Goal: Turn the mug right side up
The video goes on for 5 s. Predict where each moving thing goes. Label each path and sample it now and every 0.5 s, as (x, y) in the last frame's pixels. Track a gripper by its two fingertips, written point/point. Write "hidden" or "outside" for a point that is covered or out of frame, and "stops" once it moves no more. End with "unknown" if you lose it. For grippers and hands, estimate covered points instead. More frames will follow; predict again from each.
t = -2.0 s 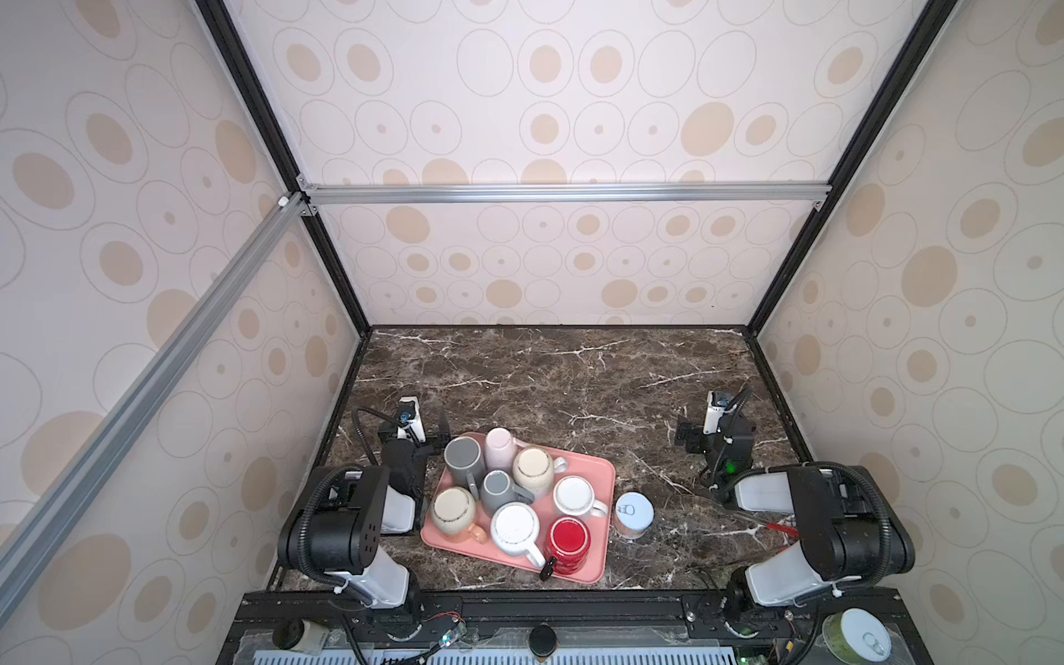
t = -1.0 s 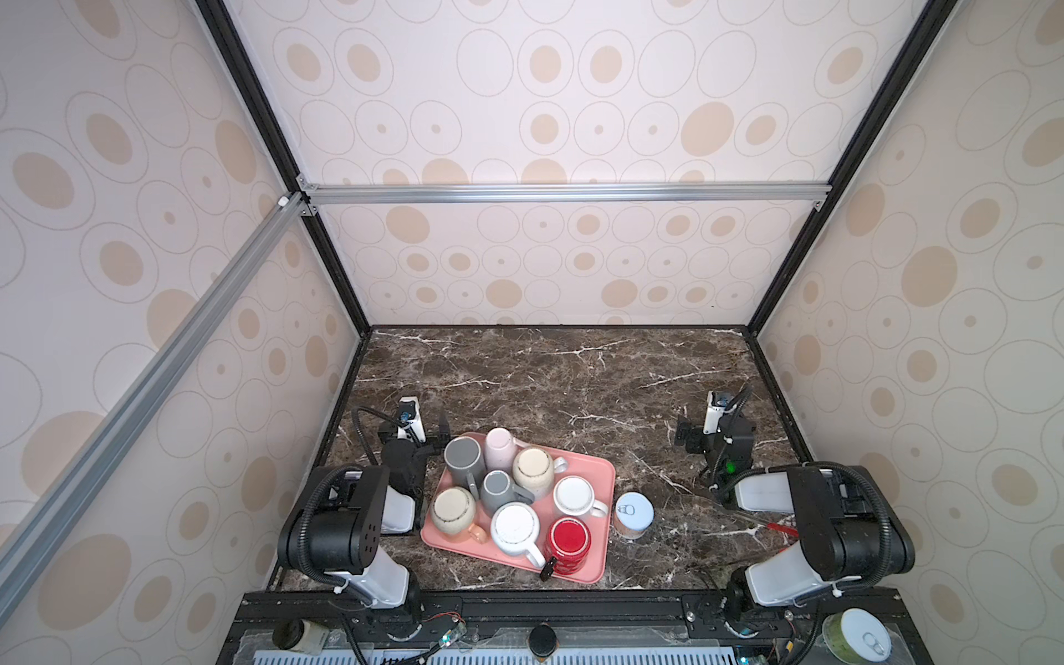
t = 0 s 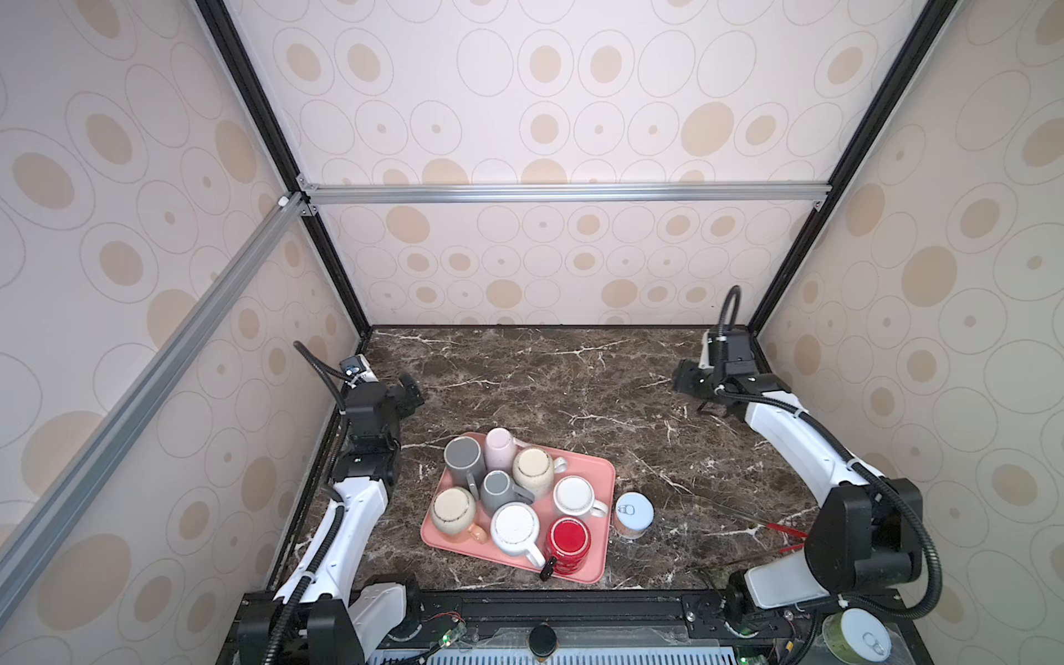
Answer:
pink tray: (520, 509) (520, 509) (520, 509) (517, 507) (510, 500) (505, 490) (490, 460) (458, 419) (440, 406) stops
white mug with red interior: (575, 497) (575, 497) (575, 497) (574, 496) (566, 484) (561, 471) (539, 435) (505, 402) (487, 391) stops
red mug with black handle: (567, 545) (567, 545) (567, 545) (567, 542) (564, 530) (561, 516) (545, 474) (504, 437) (480, 424) stops
wide white mug: (515, 530) (515, 530) (515, 530) (515, 529) (513, 524) (511, 513) (499, 478) (461, 436) (438, 421) stops
beige and peach mug: (455, 514) (455, 514) (455, 514) (454, 514) (450, 517) (448, 510) (437, 483) (403, 437) (383, 417) stops
tall grey mug: (465, 462) (465, 462) (465, 462) (463, 462) (452, 465) (448, 460) (436, 434) (411, 393) (398, 371) stops
small grey mug: (499, 492) (499, 492) (499, 492) (497, 492) (491, 489) (488, 482) (472, 451) (440, 411) (422, 394) stops
pale pink mug: (500, 449) (500, 449) (500, 449) (497, 449) (487, 447) (481, 441) (466, 415) (442, 377) (432, 364) stops
cream mug: (534, 470) (534, 470) (534, 470) (532, 469) (523, 463) (517, 455) (500, 427) (471, 393) (455, 381) stops
robot's left gripper: (360, 394)/(403, 374) (391, 480)/(416, 457) (413, 499)/(425, 484) (419, 499)/(428, 489) (424, 500)/(435, 490) (422, 494)/(427, 491) (409, 467)/(413, 465) (383, 420)/(386, 418) (367, 386)/(369, 385) (360, 390)/(369, 384) (342, 369)/(357, 360)
robot's right gripper: (679, 371)/(703, 378) (627, 481)/(651, 487) (599, 471)/(614, 474) (610, 473)/(610, 473) (594, 454)/(595, 454) (585, 441)/(586, 441) (558, 401)/(559, 402) (531, 377)/(531, 377) (514, 369)/(514, 369) (503, 379)/(515, 381) (508, 361)/(521, 357)

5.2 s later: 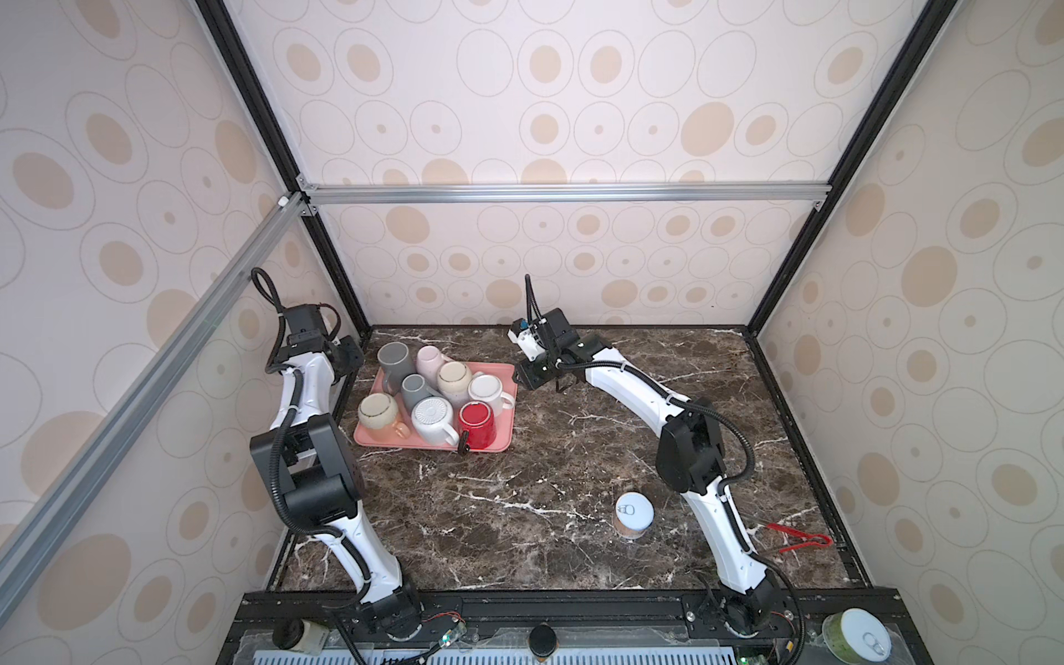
white mug with red interior: (487, 392) (487, 392) (487, 391) (490, 385) (492, 389) (487, 392) (486, 390) (489, 387) (510, 379) (527, 335) (531, 304)
robot's left gripper: (343, 364)/(359, 355) (409, 355)/(426, 350) (434, 368)/(450, 363) (434, 369)/(450, 363) (435, 376)/(451, 370) (436, 377)/(452, 372) (436, 384)/(453, 378) (434, 382)/(452, 376) (446, 370)/(462, 366) (476, 375)/(493, 373) (509, 355)/(516, 352)
robot's right gripper: (512, 374)/(525, 366) (511, 393)/(522, 382) (500, 397)/(511, 387) (501, 390)/(504, 387) (509, 395)/(512, 392) (504, 390)/(515, 380) (497, 398)/(507, 389) (502, 395)/(505, 392) (518, 391)/(522, 389) (544, 361)/(547, 361) (545, 322)/(546, 322)

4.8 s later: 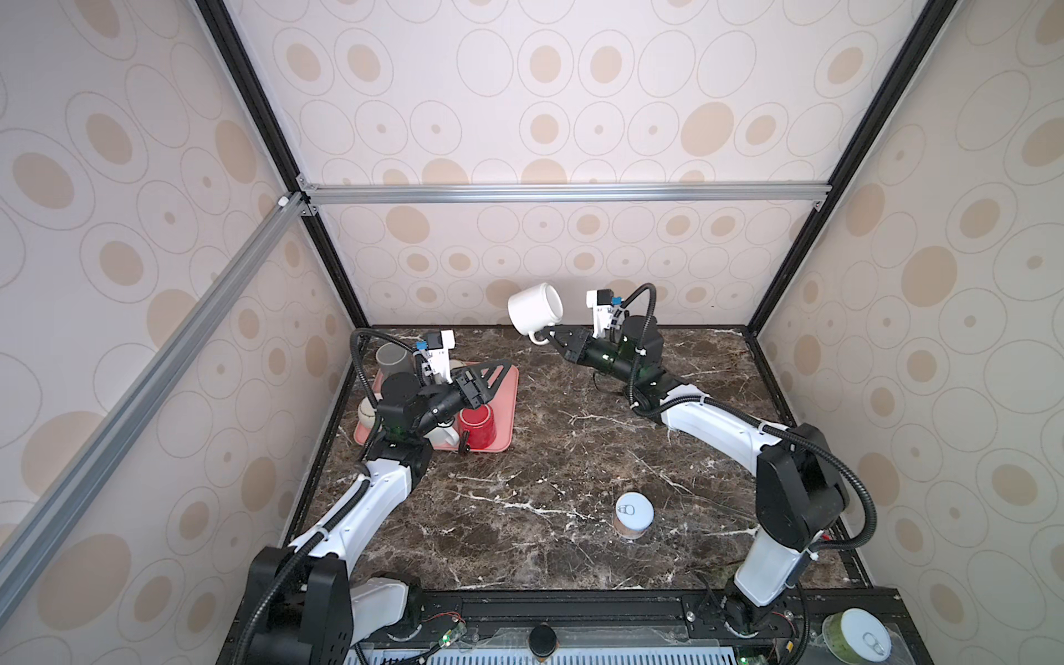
white mug with red interior: (535, 309) (527, 298) (512, 308) (519, 309) (528, 316) (547, 322) (551, 327) (545, 334) stops
robot's left gripper: (497, 365)/(509, 363) (519, 341)/(523, 340) (525, 339)/(525, 337) (525, 337)/(525, 336) (532, 344)/(534, 343) (549, 339)/(553, 338) (548, 341)/(554, 341) (542, 347)/(547, 347) (541, 349)/(549, 350) (537, 338)/(553, 338) (526, 297)/(546, 299)
robot's right gripper: (546, 329)/(548, 330) (541, 321)/(542, 322) (528, 331)/(528, 332) (531, 334)/(532, 335) (561, 343)/(570, 344) (617, 364)/(633, 368) (615, 379)/(632, 382) (611, 385)/(627, 388) (609, 385)/(625, 388) (609, 385)/(624, 389) (597, 384)/(613, 386)

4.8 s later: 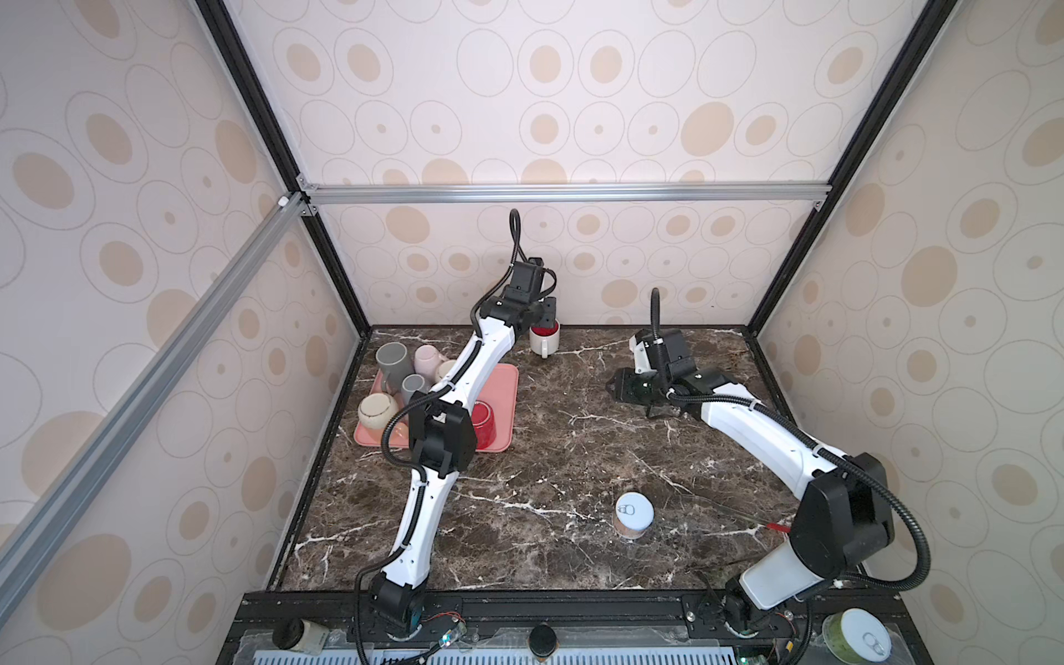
red mug with black handle: (476, 426) (476, 426) (476, 426) (481, 417) (488, 406) (495, 396) (492, 397) (491, 397) (493, 395) (490, 393) (491, 380)
robot's left gripper: (533, 308)/(552, 310) (500, 332)/(523, 335) (453, 418)/(476, 418) (470, 430)/(487, 429) (483, 414)/(498, 413) (496, 397)/(512, 397) (468, 393)/(488, 394) (477, 408)/(491, 409) (482, 407)/(491, 407) (486, 408)/(490, 408) (488, 397)/(492, 397)
robot's right gripper: (608, 384)/(624, 386) (572, 391)/(588, 390) (540, 425)/(557, 422) (544, 441)/(560, 438) (548, 434)/(564, 431) (552, 433)/(569, 429) (551, 433)/(568, 430) (550, 434)/(567, 431) (551, 434)/(567, 431) (552, 434)/(569, 431) (566, 420)/(582, 420)

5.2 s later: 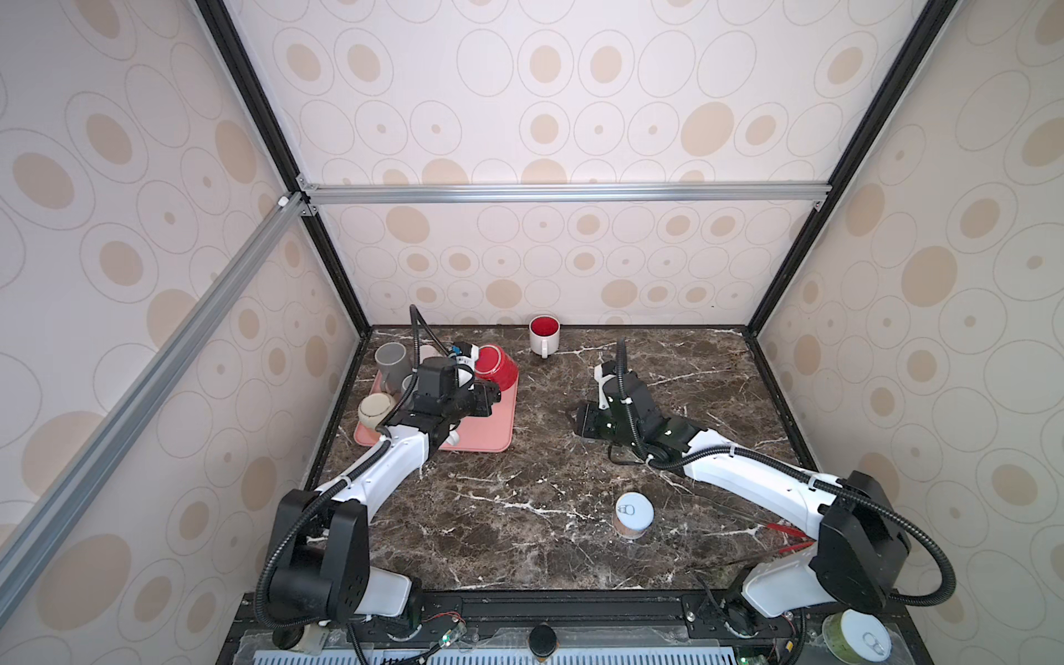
red mug with black handle: (494, 369) (504, 332) (500, 318) (496, 332) (499, 349) (503, 381) (498, 390) (492, 393) stops
robot's left gripper: (494, 388)/(498, 388) (507, 356)/(510, 355) (506, 344)/(507, 344) (507, 347)/(508, 347) (514, 356)/(514, 356) (522, 388)/(523, 387) (516, 395)/(517, 394) (508, 397)/(513, 395) (497, 401)/(506, 398) (470, 402)/(484, 398) (480, 409)/(500, 405)
robot's right gripper: (568, 409)/(583, 411) (554, 374)/(562, 377) (534, 366)/(537, 370) (525, 354)/(527, 357) (520, 371)/(524, 377) (537, 398)/(546, 401) (539, 412)/(549, 414) (523, 405)/(535, 406) (512, 393)/(525, 394) (503, 415)/(511, 414) (515, 424)/(524, 423)

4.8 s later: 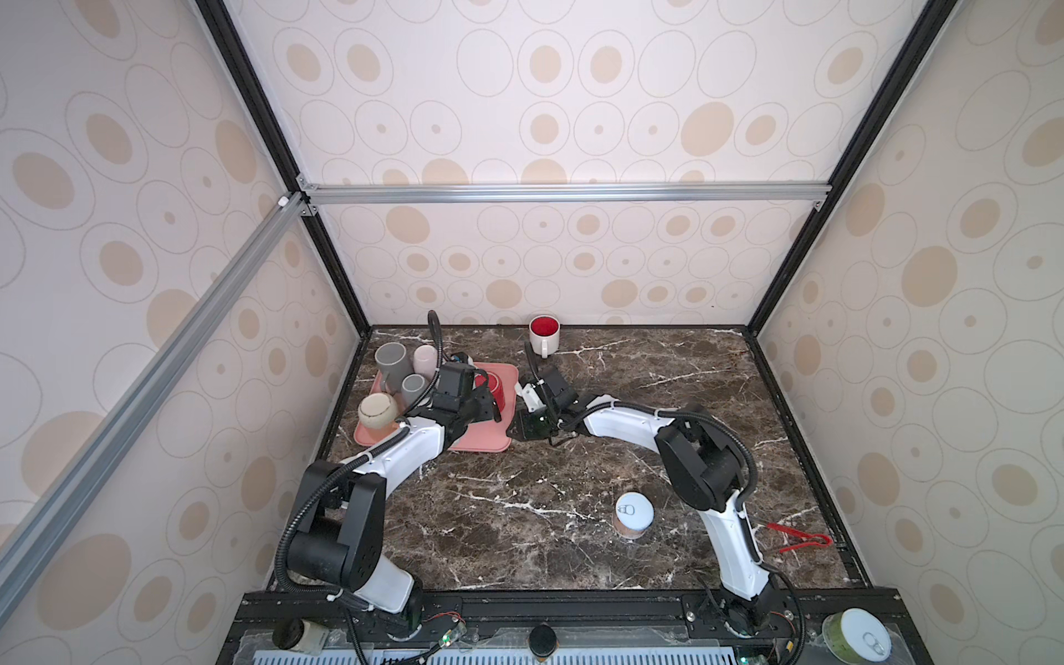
red mug with black handle: (487, 396) (490, 394) (492, 393) (492, 392) (495, 395) (491, 392) (494, 373) (500, 350) (504, 331) stops
robot's left gripper: (475, 401)/(492, 398) (482, 409)/(503, 404) (481, 406)/(490, 404) (484, 405)/(489, 404) (490, 415)/(495, 415) (486, 417)/(490, 417) (490, 406)/(494, 405) (500, 378)/(503, 378) (505, 357)/(506, 357) stops
robot's right gripper: (506, 428)/(515, 428) (523, 426)/(532, 425) (527, 428)/(537, 427) (528, 429)/(537, 429) (530, 425)/(539, 427) (527, 420)/(536, 423) (526, 413)/(534, 417) (522, 398)/(529, 400) (518, 383)/(522, 381) (514, 374)/(515, 372) (512, 368)/(513, 367)

